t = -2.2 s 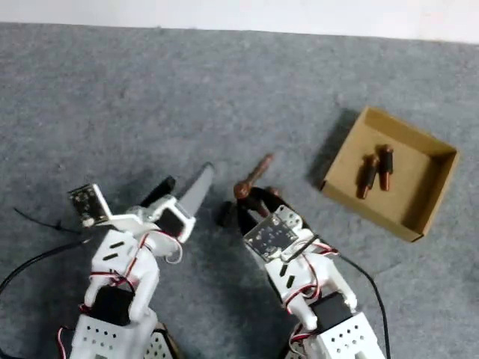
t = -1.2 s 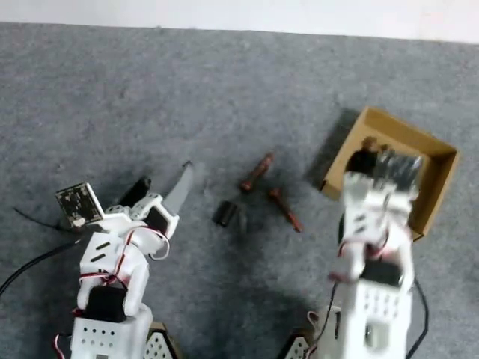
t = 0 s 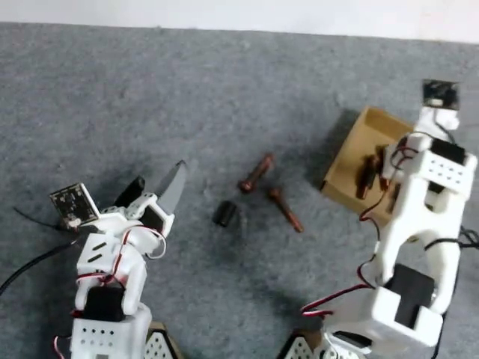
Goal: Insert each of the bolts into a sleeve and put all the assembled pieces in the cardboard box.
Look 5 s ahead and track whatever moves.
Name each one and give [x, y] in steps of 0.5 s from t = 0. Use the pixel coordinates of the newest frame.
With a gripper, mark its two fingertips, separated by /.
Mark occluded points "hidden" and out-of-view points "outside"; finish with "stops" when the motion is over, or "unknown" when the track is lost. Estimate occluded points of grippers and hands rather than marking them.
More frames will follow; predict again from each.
black sleeve: [225, 214] hidden hidden hidden hidden hidden hidden hidden [263, 174] [282, 177] [305, 181]
left gripper: [141, 178]/[183, 162] [129, 179]/[169, 159] [117, 180]/[155, 157] [107, 180]/[144, 156] [107, 180]/[144, 156] [107, 180]/[144, 156] [107, 180]/[144, 156] [107, 180]/[144, 156] [107, 180]/[144, 156] [145, 179]/[181, 168] [193, 177]/[226, 184]
right gripper: [394, 179]/[409, 182] [328, 189]/[348, 188] [263, 199]/[287, 195] [212, 208]/[237, 202] [216, 211]/[234, 210] [226, 206]/[240, 206] [239, 195]/[253, 194] [252, 185]/[266, 183] [255, 174]/[270, 171] [273, 174]/[288, 171] [296, 177]/[311, 175]

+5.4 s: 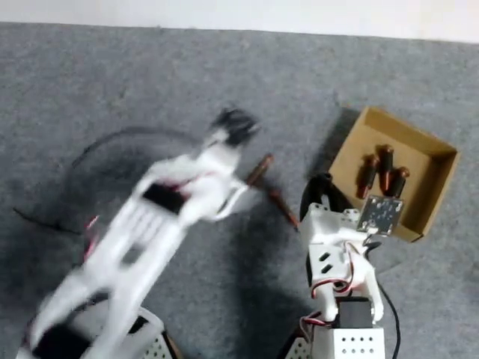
copper bolt: [257, 174] hidden hidden hidden hidden [222, 176] [142, 195] [107, 197] [107, 199] stops
copper bolt: [285, 209] [277, 210] [270, 211] stops
left gripper: [231, 176]/[262, 196] [235, 171]/[261, 191] [239, 167]/[259, 185] [247, 171]/[259, 181] [245, 171]/[253, 179] [216, 173]/[219, 181] [132, 192]/[134, 201] [96, 196]/[100, 204] [95, 195]/[103, 205] [88, 189]/[107, 203] [84, 186]/[108, 203]

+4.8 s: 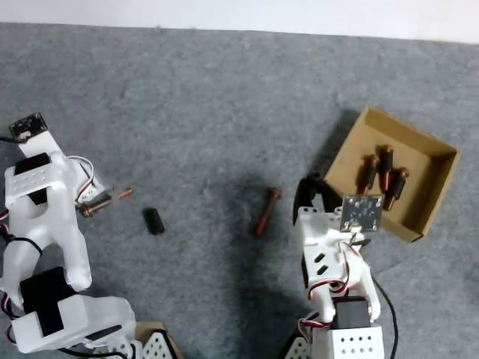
copper bolt: [106, 202] [107, 202] [107, 202] [107, 202] [107, 201] [108, 200] [107, 199] [120, 194] [153, 184] [185, 179] [205, 189]
black sleeve: [314, 183] [314, 183] [314, 183] [314, 183] [314, 183] [314, 183] [314, 183] [302, 187] [271, 198] [245, 208] [242, 213]
left gripper: [84, 185]/[109, 202] [84, 187]/[106, 205] [84, 189]/[102, 209] [85, 191]/[99, 211] [89, 194]/[99, 210] [94, 197]/[98, 209] [94, 194]/[97, 204] [109, 188]/[112, 195] [146, 177]/[152, 179] [181, 173]/[189, 169] [200, 182]/[210, 178]
right gripper: [305, 180]/[321, 179] [305, 180]/[321, 179] [305, 180]/[321, 179] [305, 180]/[321, 179] [305, 180]/[321, 179] [305, 180]/[321, 179] [305, 180]/[321, 179] [292, 185]/[308, 182] [261, 197]/[277, 190] [235, 209]/[250, 199] [232, 215]/[247, 204]

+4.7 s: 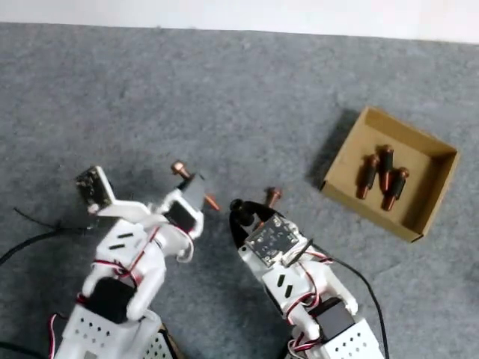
copper bolt: [195, 185] [207, 188] [215, 192] [224, 201] [232, 209] [241, 213] [249, 217] hidden hidden hidden hidden
left gripper: [190, 179]/[199, 175] [200, 180]/[211, 176] [207, 184]/[217, 179] [216, 193]/[227, 189] [218, 199]/[231, 193] [193, 186]/[215, 171] [168, 174]/[200, 149] [160, 170]/[183, 154] [151, 166]/[167, 159] [143, 162]/[150, 164] [135, 161]/[142, 163]
right gripper: [231, 214]/[246, 203] [232, 216]/[247, 204] [232, 218]/[247, 206] [232, 220]/[247, 207] [233, 222]/[248, 208] [236, 219]/[251, 206] [239, 217]/[254, 204] [284, 204]/[299, 196] [329, 190]/[344, 188] [373, 177]/[388, 179] [371, 179]/[394, 182]

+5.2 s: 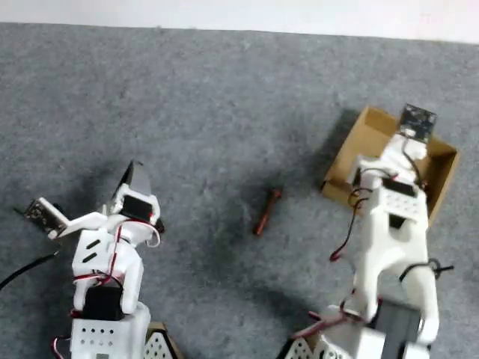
black sleeve: [153, 221] [153, 221] hidden hidden hidden hidden hidden hidden hidden hidden [328, 204]
left gripper: [132, 161]/[139, 162] [64, 171]/[71, 171] [21, 191]/[28, 188] [12, 196]/[19, 194] [12, 196]/[19, 194] [12, 196]/[19, 194] [12, 196]/[19, 194] [35, 187]/[43, 185] [121, 192]/[137, 197] [207, 197]/[231, 209] [259, 203]/[284, 217]
right gripper: [370, 179]/[397, 183] [217, 200]/[239, 187] [152, 235]/[169, 214] [145, 230]/[164, 215] [146, 221]/[160, 215] [171, 174]/[183, 165] [237, 130]/[251, 125] [305, 132]/[321, 130] [311, 158]/[326, 156] [316, 183]/[331, 182] [321, 197]/[336, 196]

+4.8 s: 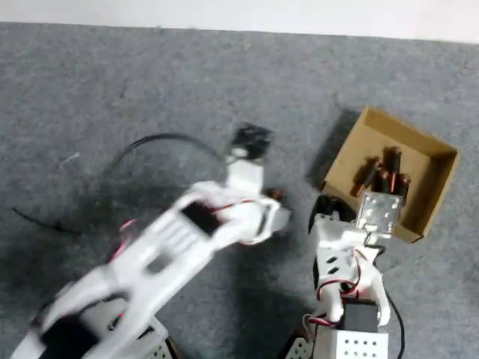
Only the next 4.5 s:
copper bolt: [268, 211] hidden hidden hidden [213, 161] [218, 165] [224, 170] [225, 173] [226, 174] [227, 178]
black sleeve: [326, 206] [330, 202] [318, 201] [297, 200] [275, 199] [260, 204] [247, 210] [244, 208] [240, 208] [239, 210]
left gripper: [258, 200]/[287, 217] [260, 207]/[278, 216] [250, 198]/[262, 204] [231, 179]/[243, 183] [213, 161]/[223, 162] [212, 160]/[223, 161] [217, 164]/[229, 165] [218, 166]/[230, 166] [219, 167]/[230, 167] [221, 172]/[232, 172]
right gripper: [319, 198]/[335, 197] [323, 194]/[339, 194] [311, 193]/[327, 191] [288, 192]/[304, 188] [265, 192]/[281, 185] [249, 197]/[265, 189] [236, 204]/[250, 194] [233, 205]/[248, 193] [230, 206]/[243, 193] [229, 208]/[243, 195]

